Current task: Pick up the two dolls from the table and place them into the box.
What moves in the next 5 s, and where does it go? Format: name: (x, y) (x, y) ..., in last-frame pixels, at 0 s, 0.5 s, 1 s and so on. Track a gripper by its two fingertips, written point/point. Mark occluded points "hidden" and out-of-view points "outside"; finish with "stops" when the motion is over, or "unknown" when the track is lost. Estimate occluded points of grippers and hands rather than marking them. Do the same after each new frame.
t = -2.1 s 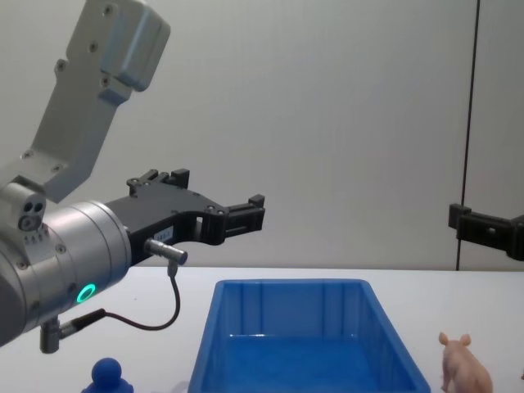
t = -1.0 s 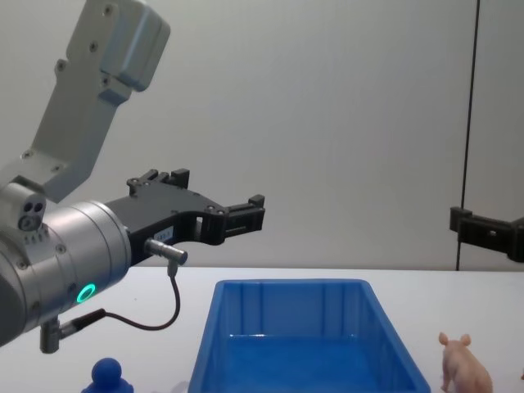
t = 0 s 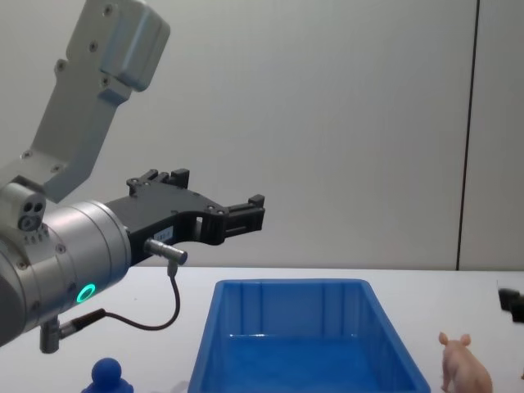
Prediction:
brown toy lion: (522, 374) (522, 374) (522, 374) (522, 369) (514, 340) (466, 287) (419, 235) (347, 344) (325, 377) (317, 388) (317, 388)
robot's right gripper: (501, 301)/outside (520, 352)/outside outside outside outside (498, 267)/outside (404, 241)/(430, 232) (332, 280)/(362, 266) (311, 296)/(369, 270) (360, 287)/(422, 264) (413, 311)/(475, 288)

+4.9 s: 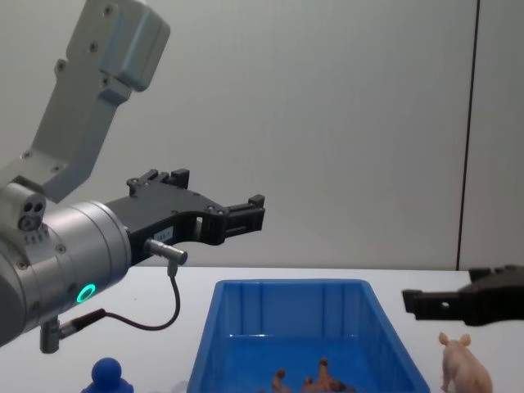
brown toy lion: (317, 388) (317, 388) (317, 388) (317, 388) (317, 388) (317, 388) (317, 388) (308, 390) stops
pink toy pig: (465, 369) (465, 369) (465, 369) (465, 369) (457, 344) (439, 282) (379, 262) (341, 339) (335, 359) stops
robot's left gripper: (182, 176)/(252, 201) (182, 176)/(252, 201) (182, 176)/(252, 201) (182, 176)/(252, 201) (182, 176)/(252, 201) (182, 176)/(252, 201) (182, 176)/(252, 201) (182, 176)/(252, 201) (182, 176)/(252, 201) (182, 177)/(252, 201) (154, 196)/(226, 219)
robot's right gripper: (406, 305)/(468, 282) (430, 346)/(492, 322) (430, 386)/(493, 362) outside/(486, 388) (451, 388)/(476, 381) (430, 311)/(455, 305) (367, 285)/(391, 278) (318, 308)/(365, 291) (339, 284)/(399, 263) (384, 274)/(441, 252) (400, 271)/(456, 248)

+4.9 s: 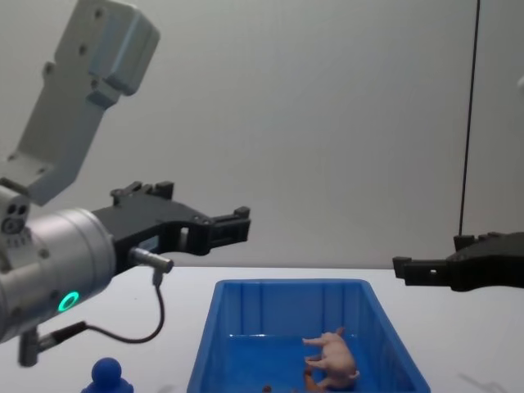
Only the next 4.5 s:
blue toy figure: (107, 386) (107, 386) (107, 386) (107, 386) (107, 386) (106, 385) (107, 382) (112, 370) (146, 318) (220, 282)
robot's left gripper: (165, 189)/(236, 213) (113, 228)/(188, 248) (95, 284)/(167, 302) (87, 337)/(154, 358) (76, 375)/outside (69, 374)/outside (88, 367)/(133, 389) (102, 367)/(132, 382) (136, 303)/(160, 316) (216, 234)/(242, 248)

